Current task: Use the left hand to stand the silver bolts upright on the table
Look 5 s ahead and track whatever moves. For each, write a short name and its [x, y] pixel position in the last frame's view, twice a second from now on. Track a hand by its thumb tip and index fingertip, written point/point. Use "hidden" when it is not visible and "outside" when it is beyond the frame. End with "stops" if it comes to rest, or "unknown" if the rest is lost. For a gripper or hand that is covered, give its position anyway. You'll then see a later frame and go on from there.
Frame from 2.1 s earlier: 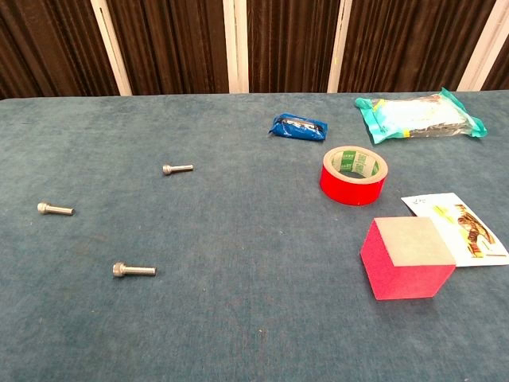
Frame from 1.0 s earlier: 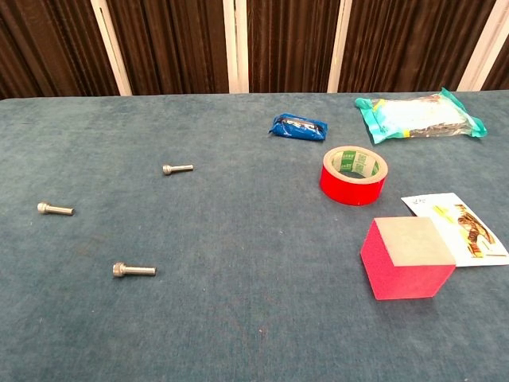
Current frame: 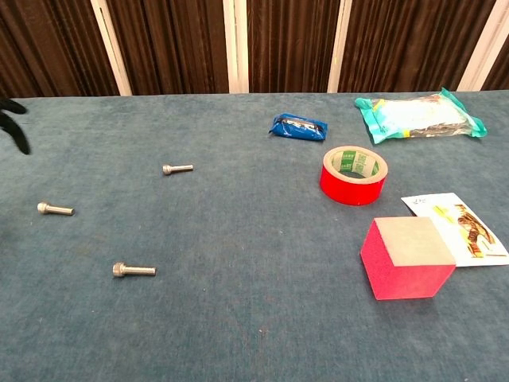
left robot hand: [0, 194]/[27, 152] [87, 235]/[113, 195] [121, 264]/[140, 229] [142, 276]/[156, 246] [149, 272]/[161, 247] [142, 280]/[156, 255] [144, 283]/[155, 259] [150, 282]/[159, 264] [151, 279]/[157, 265] stops

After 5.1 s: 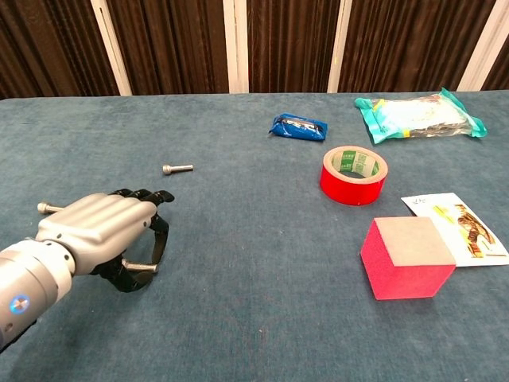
silver bolt: [137, 266] [152, 256] [166, 247] [172, 251] [167, 258] [161, 260] stops
left robot hand: [150, 275]/[155, 263] [160, 259]/[163, 249] [167, 245]/[168, 235] [171, 250]/[173, 239] [165, 255]/[171, 241] [154, 252]/[173, 227] [94, 199]/[116, 166] [39, 183]/[60, 157] [39, 198]/[58, 174] [55, 217]/[68, 199] [62, 216]/[72, 202]

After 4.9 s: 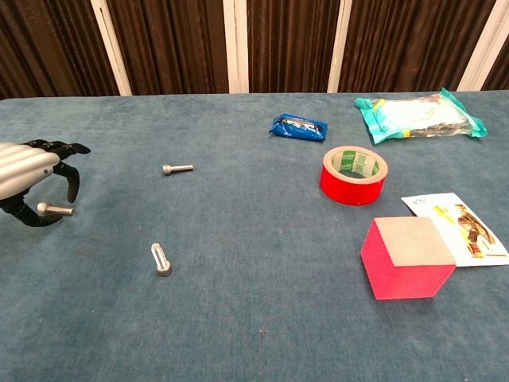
silver bolt: [55, 209] [55, 209] [53, 211] [52, 212] [60, 208] [42, 204] [23, 211] [16, 217] [14, 222] stops
left robot hand: [60, 216]/[72, 201] [66, 218]/[72, 206] [66, 218]/[70, 208] [65, 219]/[69, 209] [67, 209]/[69, 201] [38, 199]/[40, 191] [19, 205]/[20, 197] [10, 210]/[14, 202] [6, 214]/[15, 205] [1, 199]/[21, 181] [15, 148]/[35, 123]

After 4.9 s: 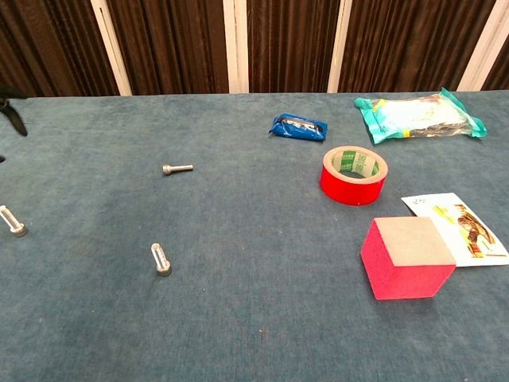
left robot hand: [3, 159]/[25, 134] [71, 124]/[83, 103] [140, 130]/[145, 114] [166, 151]/[169, 137] [177, 161]/[180, 147] [184, 168]/[187, 155] [191, 174]/[193, 162] [194, 176]/[194, 166] [192, 174]/[193, 165] [191, 174]/[191, 166] [189, 174]/[188, 167]

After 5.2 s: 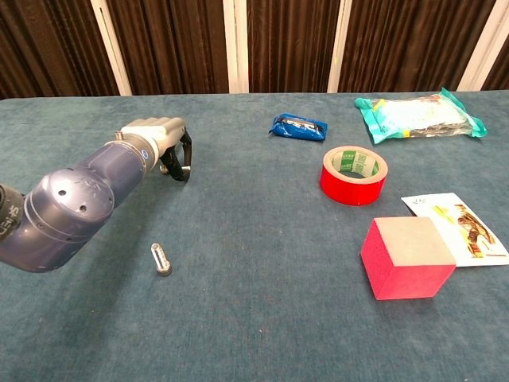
silver bolt: [175, 169] [174, 169] [190, 158] [196, 150] [194, 151] [201, 154] [196, 158] [190, 163] [196, 164] stops
left robot hand: [188, 174]/[187, 166] [188, 175]/[188, 167] [201, 157]/[201, 150] [203, 144]/[202, 139] [200, 145]/[198, 140] [205, 149]/[204, 143] [200, 152]/[198, 146] [193, 156]/[192, 150] [191, 158]/[195, 148] [185, 128]/[193, 104] [173, 88]/[182, 54]

